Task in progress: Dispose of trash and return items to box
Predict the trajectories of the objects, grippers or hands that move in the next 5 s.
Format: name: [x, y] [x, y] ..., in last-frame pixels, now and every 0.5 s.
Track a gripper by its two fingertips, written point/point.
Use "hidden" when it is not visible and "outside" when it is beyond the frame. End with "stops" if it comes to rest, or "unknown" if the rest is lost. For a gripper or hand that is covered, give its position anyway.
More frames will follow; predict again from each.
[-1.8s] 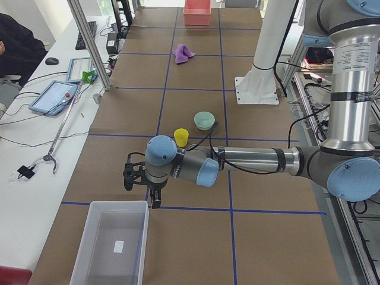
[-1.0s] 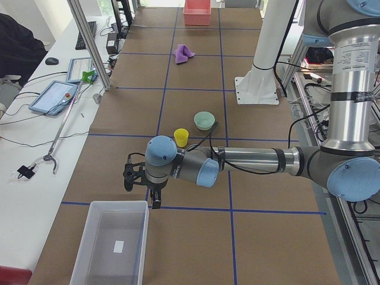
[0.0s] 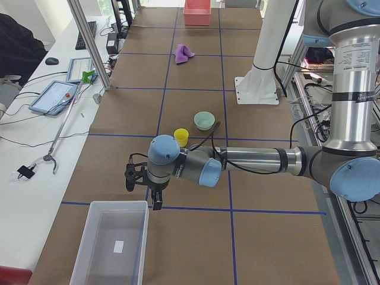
yellow cup: [181, 137] [181, 137] [181, 137] [181, 137] hidden hidden [181, 137] [181, 137] [181, 138] [179, 138] [172, 138]
robot's left gripper: [155, 206]/[154, 184] [158, 209]/[157, 187] [159, 210]/[159, 188] [153, 186]/[153, 166] [154, 155]/[152, 138] [167, 147]/[166, 132] [179, 147]/[178, 133] [182, 149]/[181, 135] [183, 149]/[182, 139] [184, 142]/[184, 142] [176, 141]/[176, 140]

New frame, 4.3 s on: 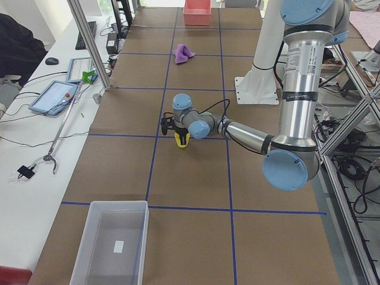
yellow cup: [182, 138] [174, 138] [163, 147] [143, 173] [124, 199] [116, 215] [126, 217] [135, 220] stops
robot's left gripper: [183, 145]/[183, 143] [181, 139]/[181, 139] [160, 150]/[160, 150] [123, 182]/[123, 181] [106, 214]/[107, 213] [115, 220]/[115, 220] [130, 223]/[130, 222] [137, 229]/[138, 229] [137, 233]/[138, 227] [130, 240]/[133, 218] [114, 219]/[117, 196]

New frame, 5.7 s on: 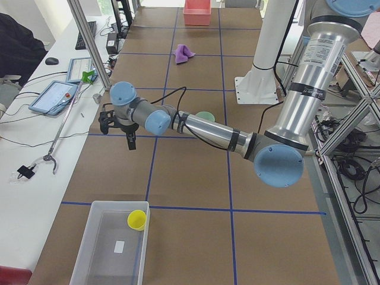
robot's left gripper: [132, 150]/[131, 132] [168, 127]/[165, 112] [188, 128]/[184, 115] [197, 132]/[195, 119] [204, 136]/[201, 123] [208, 135]/[205, 123] [207, 131]/[207, 129] [208, 123]/[208, 123] [177, 137]/[177, 136] [135, 185]/[135, 185] [125, 222]/[124, 222]

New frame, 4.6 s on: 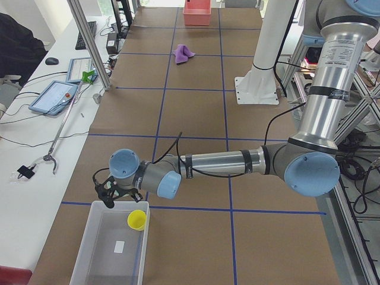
pale green bowl: hidden hidden [99, 244] [95, 248] [100, 246] [104, 245] [108, 245] [111, 250] stops
robot's left gripper: [131, 195]/[131, 195] [123, 230]/[123, 229] [114, 253]/[113, 253] [112, 258]/[111, 257] [116, 249]/[116, 249] [122, 249]/[122, 249] [126, 250]/[118, 247] [130, 248]/[110, 239] [123, 245]/[103, 234] [113, 236]/[96, 220] [111, 249]/[101, 226]

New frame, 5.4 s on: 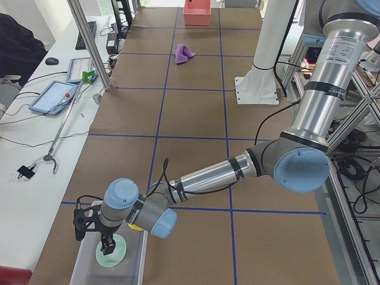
purple cloth: [183, 53] [183, 53] [183, 53] [183, 53] [183, 53] [183, 53] [183, 53] [181, 51] [178, 47] [178, 41] [183, 26]
robot's left gripper: [104, 249]/[101, 224] [124, 239]/[124, 215] [144, 214]/[144, 192] [148, 206]/[147, 185] [149, 205]/[147, 184] [149, 205]/[147, 183] [149, 205]/[147, 184] [149, 205]/[147, 184] [149, 205]/[147, 184] [149, 204]/[147, 183] [150, 201]/[149, 180]
robot's right gripper: [191, 4]/[192, 0] [191, 4]/[193, 0] [191, 5]/[192, 1] [189, 12]/[190, 8] [188, 25]/[187, 21] [184, 42]/[183, 37] [184, 53]/[182, 47] [183, 56]/[182, 50] [180, 50]/[180, 50] [177, 38]/[177, 38] [177, 16]/[177, 16]

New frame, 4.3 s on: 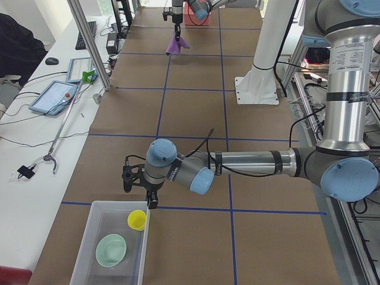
purple cloth: [176, 45] [182, 30] [187, 15] [192, 1] [196, 3] [197, 5] [197, 6] [196, 9] stops
robot's left gripper: [149, 205]/[147, 183] [150, 202]/[148, 181] [150, 199]/[149, 178] [150, 199]/[148, 178] [149, 199]/[148, 178] [149, 198]/[148, 177] [148, 198]/[147, 176] [148, 196]/[150, 175] [159, 194]/[162, 173] [164, 202]/[169, 181] [166, 204]/[171, 183]
robot's right gripper: [178, 43]/[178, 43] [176, 24]/[176, 24] outside outside [200, 1]/[200, 1] [199, 1]/[199, 1] [197, 2]/outside outside outside [187, 2]/outside [189, 3]/outside

